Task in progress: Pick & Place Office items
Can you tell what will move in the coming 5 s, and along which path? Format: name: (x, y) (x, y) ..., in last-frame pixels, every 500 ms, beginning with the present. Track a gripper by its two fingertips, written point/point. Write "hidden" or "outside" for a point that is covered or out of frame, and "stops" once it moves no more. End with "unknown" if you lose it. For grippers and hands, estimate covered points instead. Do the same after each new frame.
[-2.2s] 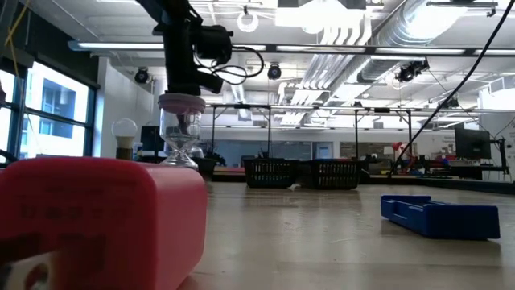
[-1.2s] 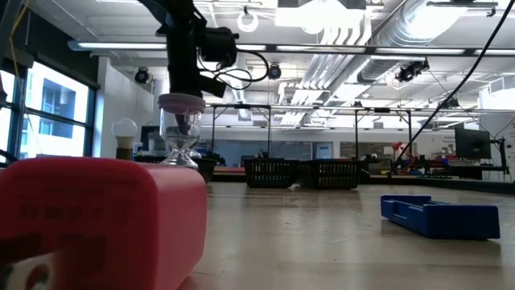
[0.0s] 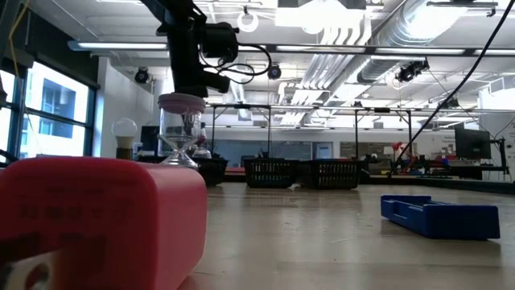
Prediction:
robot's left gripper: (192, 133)/(193, 137) (197, 133)/(196, 136) (198, 135)/(198, 139) (206, 132)/(207, 137) (212, 117)/(210, 122) (208, 113)/(220, 112) (202, 121)/(212, 120) (187, 133)/(199, 131) (186, 153)/(197, 153) (189, 153)/(200, 156) (187, 164)/(199, 167)

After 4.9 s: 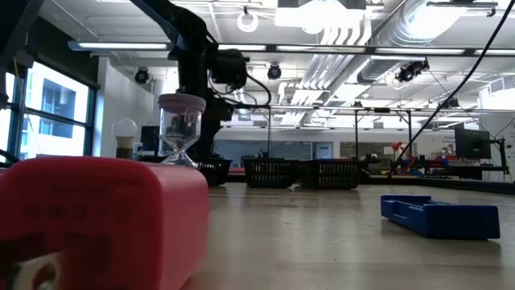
black-capped hourglass with red sand: (196, 151) (197, 155) (197, 155) (196, 155) (197, 154) (202, 150) (206, 146) (216, 116) (220, 110) (212, 102) (194, 103)
robot's left gripper: (188, 159)/(200, 162) (184, 179)/(196, 183) (186, 180)/(193, 183) (185, 178)/(192, 181) (186, 169)/(192, 171) (194, 156)/(200, 158) (199, 152)/(206, 153) (211, 124)/(217, 123) (223, 112)/(229, 112) (220, 111)/(228, 111) (193, 112)/(204, 113)

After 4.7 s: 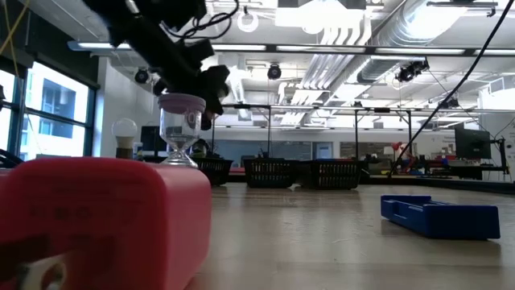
black-capped hourglass with red sand: (208, 98) (185, 106) (197, 79) (196, 37) (203, 34) (207, 35) (209, 36) (210, 37) (206, 13) hidden hidden
robot's left gripper: (209, 109)/(219, 110) (187, 114)/(198, 115) (208, 83)/(216, 83) (212, 30)/(214, 22) (228, 31)/(227, 19) (233, 38)/(230, 22) (235, 41)/(233, 26) (235, 42)/(232, 27) (234, 30)/(231, 4) outside outside
robot's right gripper: outside outside outside outside outside/(230, 2) outside/(222, 2) outside/(215, 17) outside/(212, 9) outside outside outside

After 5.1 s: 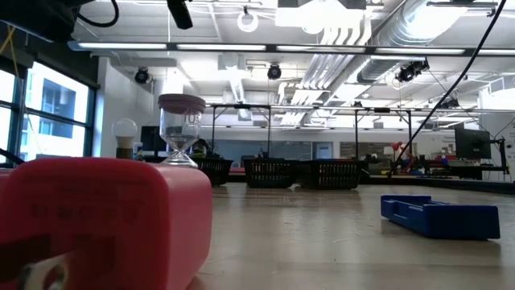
black-capped hourglass with red sand: hidden hidden hidden (208, 32) (206, 103) (205, 127) (204, 147) (204, 155) (205, 159) (208, 159) (210, 159)
robot's left gripper: outside outside outside (210, 42)/(217, 26) (200, 104)/(210, 103) (199, 117)/(209, 119) (193, 133)/(202, 138) (192, 147)/(200, 153) (193, 148)/(201, 154) (203, 148)/(210, 154) (202, 148)/(211, 154)

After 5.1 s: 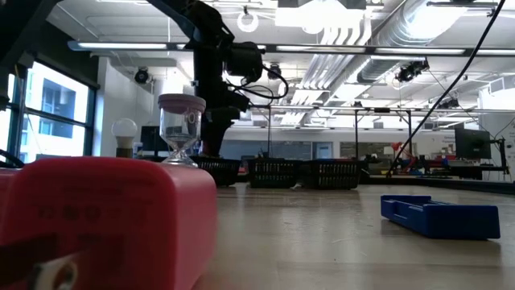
robot's left gripper: (202, 148)/(211, 154) (211, 135)/(221, 140) (190, 79)/(199, 76) (118, 45)/(108, 33) (71, 49)/(44, 39) (77, 57)/(44, 45) (84, 55)/(54, 45) (84, 55)/(54, 45) (84, 55)/(54, 45) (85, 55)/(56, 45) (78, 56)/(43, 47)
robot's right gripper: outside outside outside outside (420, 7)/(398, 55) (410, 71)/(403, 108) (415, 34)/(402, 108) (431, 93)/(460, 153) (398, 176)/(448, 209) (380, 202)/(438, 232) (389, 234)/(450, 255)

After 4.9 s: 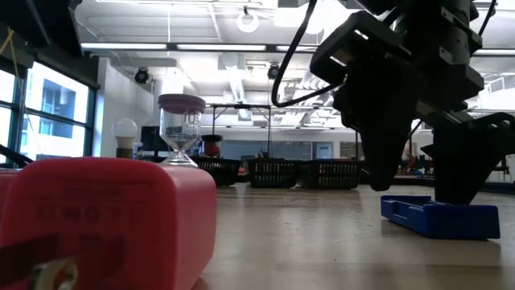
blue plastic tray: (439, 217) (443, 217) (429, 216) (436, 214) (452, 214) (471, 216) (477, 218) (469, 213) (453, 205) stops
robot's left gripper: (81, 56)/(49, 47) (76, 54)/(38, 45) (76, 54)/(38, 44) (67, 51)/(24, 38) (55, 43)/(3, 26) (50, 42)/outside (52, 41)/outside stops
robot's right gripper: (390, 232)/(453, 255) (404, 241)/(444, 253) (395, 241)/(422, 248) (408, 243)/(434, 248) (450, 248)/(476, 250) (451, 249)/(472, 251) (472, 245)/(478, 246) (455, 218)/(461, 219) (424, 160)/(443, 167) (402, 147)/(418, 157) (381, 144)/(401, 156)

